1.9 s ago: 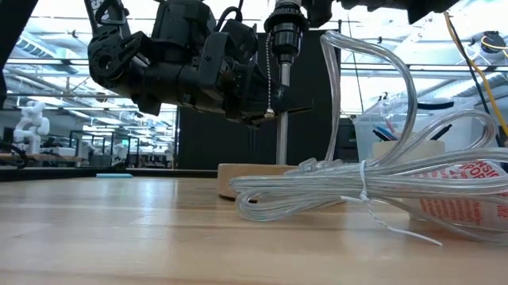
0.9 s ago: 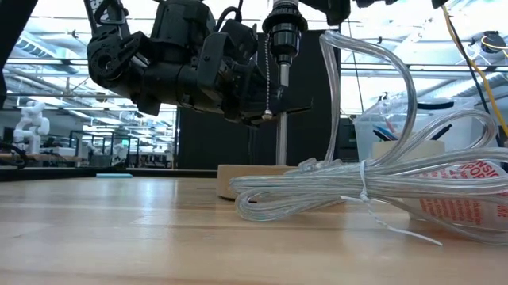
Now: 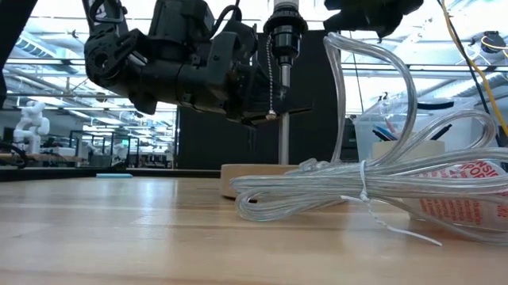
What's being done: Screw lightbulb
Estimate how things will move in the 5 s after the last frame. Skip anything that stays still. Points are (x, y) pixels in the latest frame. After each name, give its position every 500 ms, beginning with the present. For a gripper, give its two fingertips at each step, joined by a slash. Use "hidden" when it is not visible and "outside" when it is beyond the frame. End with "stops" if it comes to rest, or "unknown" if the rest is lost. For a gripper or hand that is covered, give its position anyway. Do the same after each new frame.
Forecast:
white light bulb: (286, 2) (283, 5) (282, 6) (280, 7) (280, 7) (278, 6) (275, 5) (282, 5) (286, 4) (293, 3) (286, 4)
left gripper: (287, 95)/(313, 106) (287, 103)/(308, 113) (285, 104)/(305, 115) (284, 105)/(303, 116) (284, 105)/(303, 116) (285, 104)/(304, 115) (284, 104)/(305, 114) (287, 103)/(307, 113) stops
right gripper: (325, 3)/(324, 24) (295, 2)/(311, 20) (276, 4)/(297, 24) (262, 2)/(282, 23) (259, 2)/(279, 21) (261, 2)/(274, 18) (265, 0)/(258, 12) (279, 0)/(259, 10) (297, 0)/(267, 6) (313, 0)/(294, 0) (327, 0)/(317, 1)

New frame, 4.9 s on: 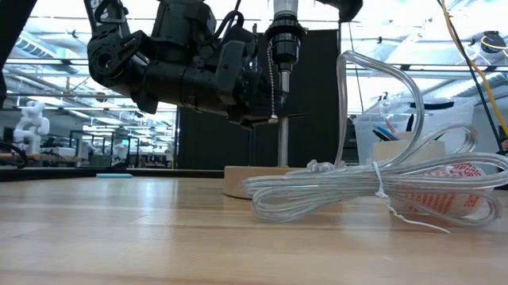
white light bulb: (286, 4) (286, 4) (280, 6) (276, 8) (276, 9) (274, 9) (274, 7) (277, 6) (281, 5) stops
left gripper: (287, 101)/(310, 112) (287, 101)/(310, 112) (285, 104)/(306, 115) (283, 106)/(302, 117) (283, 107)/(300, 118) (282, 107)/(300, 118) (283, 105)/(301, 116) (286, 104)/(303, 114) (288, 103)/(307, 113) stops
right gripper: (325, 0)/(314, 0) (333, 0)/(331, 4) (300, 3)/(313, 17) (273, 6)/(295, 23) (258, 15)/(283, 29) (255, 21)/(279, 32) (256, 18)/(274, 26) (258, 13)/(269, 19) (265, 5)/(271, 15) (281, 0)/(281, 9) (300, 0)/(291, 5)

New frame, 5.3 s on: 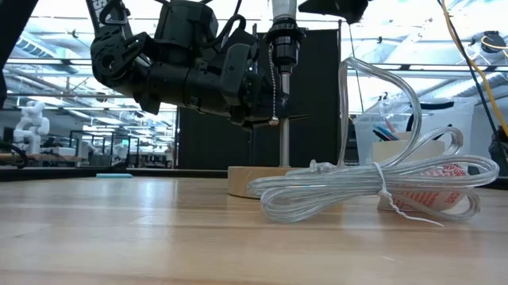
white light bulb: (284, 5) (284, 5) (283, 5) (282, 6) (280, 7) (278, 9) (276, 9) (274, 9) (271, 8) (272, 6) (275, 4)
right gripper: (308, 0)/(298, 9) (329, 0)/(323, 8) (333, 0)/(329, 9) (325, 0)/(321, 10) (311, 1)/(311, 13) (272, 4)/(291, 21) (255, 0)/(281, 15) (255, 0)/(277, 14) (254, 0)/(274, 12) (255, 0)/(273, 9) (262, 0)/(276, 5)

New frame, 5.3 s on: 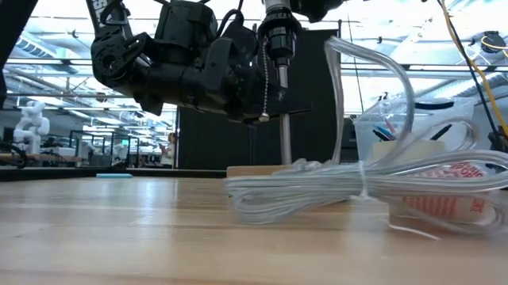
bundled clear power cord: (371, 173) (363, 174) (354, 174) (348, 174) stops
left gripper: (287, 96)/(313, 107) (287, 95)/(313, 107) (287, 95)/(313, 106) (285, 95)/(312, 108) (275, 104)/(303, 120) (271, 130)/(289, 145) (262, 136)/(275, 141) (232, 115)/(244, 119) (231, 81)/(239, 83) (237, 44)/(241, 45) (239, 29)/(242, 29)
right gripper: (267, 0)/(279, 2) (276, 0)/(285, 2) (286, 0)/(292, 1) (295, 0)/(299, 0) (303, 0)/(307, 0) (306, 0)/(310, 0) (306, 0)/(310, 0) (308, 0)/(311, 0) (310, 0)/(310, 0) (313, 0)/(309, 1) (303, 0)/(303, 7)

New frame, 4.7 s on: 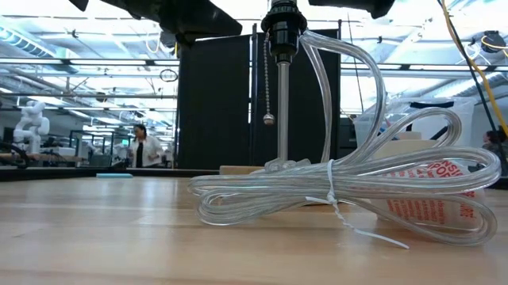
lamp with wooden base: (283, 109) (283, 109) (283, 109) (282, 109) (282, 109) (279, 107) (280, 107) (281, 107) (283, 106) (289, 103) (291, 99)
left gripper: (240, 29)/(242, 29) (239, 31)/(241, 31) (239, 31)/(241, 31) (239, 31)/(241, 31) (235, 27)/(237, 28) (236, 93)/(243, 96) (255, 75)/(258, 82) (274, 58)/(272, 68) (288, 46)/(287, 57) (284, 48)/(295, 56) (282, 42)/(299, 51)
right gripper: (314, 0)/(309, 1) (301, 0)/(306, 13) (271, 0)/(282, 0) (266, 0)/(278, 0) (266, 0)/(278, 0) (264, 0)/(275, 0) (264, 0)/(275, 0) (264, 0)/(275, 0) (263, 0)/(275, 0) (262, 0)/(274, 0) outside

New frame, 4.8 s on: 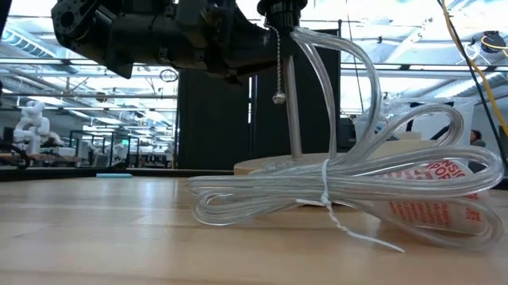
lamp with wooden base: (292, 101) (291, 97) (290, 99) (290, 100) (290, 101) (289, 104) (286, 106) stops
bundled clear power cord: (348, 174) (340, 175) (337, 176) (334, 177) (332, 177) (333, 178) stops
left gripper: (283, 45)/(298, 52) (281, 38)/(301, 49) (284, 45)/(303, 56) (287, 53)/(306, 64) (291, 60)/(309, 71) (291, 62)/(309, 73) (290, 64)/(306, 74) stops
right gripper: outside outside outside outside (278, 0)/(282, 0) (282, 0)/(286, 0) (284, 0)/(286, 0) (290, 0)/(284, 0) (283, 0)/(279, 0) (294, 0)/(292, 0) (306, 0)/(306, 0)

